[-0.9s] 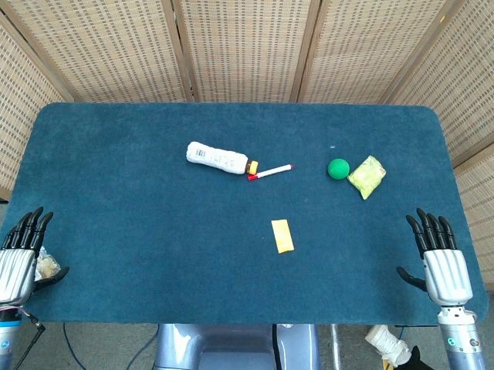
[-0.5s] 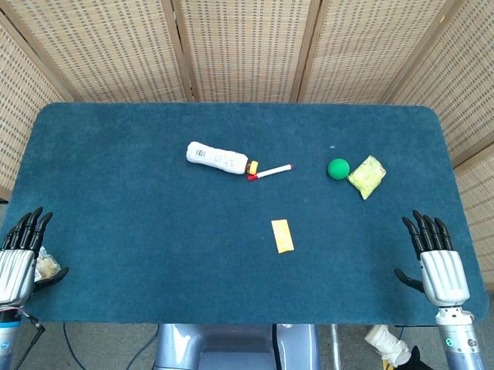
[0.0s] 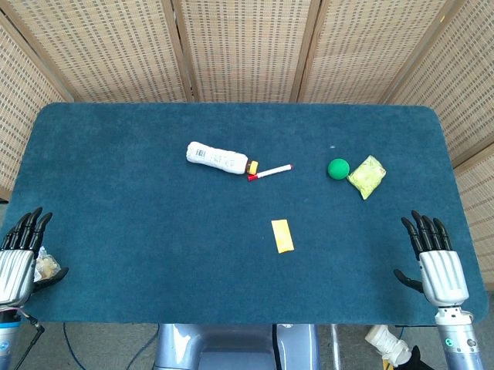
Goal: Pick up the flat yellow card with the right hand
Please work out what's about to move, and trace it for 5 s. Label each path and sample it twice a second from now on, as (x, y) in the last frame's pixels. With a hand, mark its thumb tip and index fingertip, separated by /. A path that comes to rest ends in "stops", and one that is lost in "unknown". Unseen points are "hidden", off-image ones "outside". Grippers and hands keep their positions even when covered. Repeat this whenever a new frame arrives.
left robot hand: (67, 268)/(51, 214) (65, 268)/(47, 212) (63, 266)/(44, 211) (62, 265)/(42, 210) (62, 265)/(42, 209) (63, 265)/(43, 209) (65, 265)/(46, 209) stops
right robot hand: (394, 271)/(402, 218) (376, 269)/(377, 218) (325, 272)/(317, 220) (292, 265)/(284, 216) (283, 258)/(276, 214) (282, 256)/(276, 214) (282, 251)/(276, 212) (281, 239)/(272, 206) (281, 242)/(272, 207) (279, 253)/(271, 215) (274, 253)/(267, 212)

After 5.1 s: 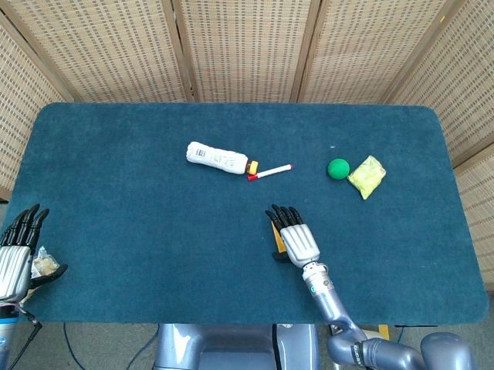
flat yellow card: (283, 236) (283, 234) (283, 233) (283, 233) (282, 232) (282, 232) (280, 229) (276, 222) (265, 207) (266, 224) (296, 261)
right robot hand: (273, 254)/(266, 211) (276, 241)/(269, 214) (281, 243)/(276, 220) (283, 242)/(279, 229) (283, 241)/(283, 238) (282, 241)/(282, 239) (280, 236)/(280, 233) (275, 225)/(273, 221) (263, 211)/(262, 208) (271, 227)/(271, 223) (303, 264)/(304, 259)

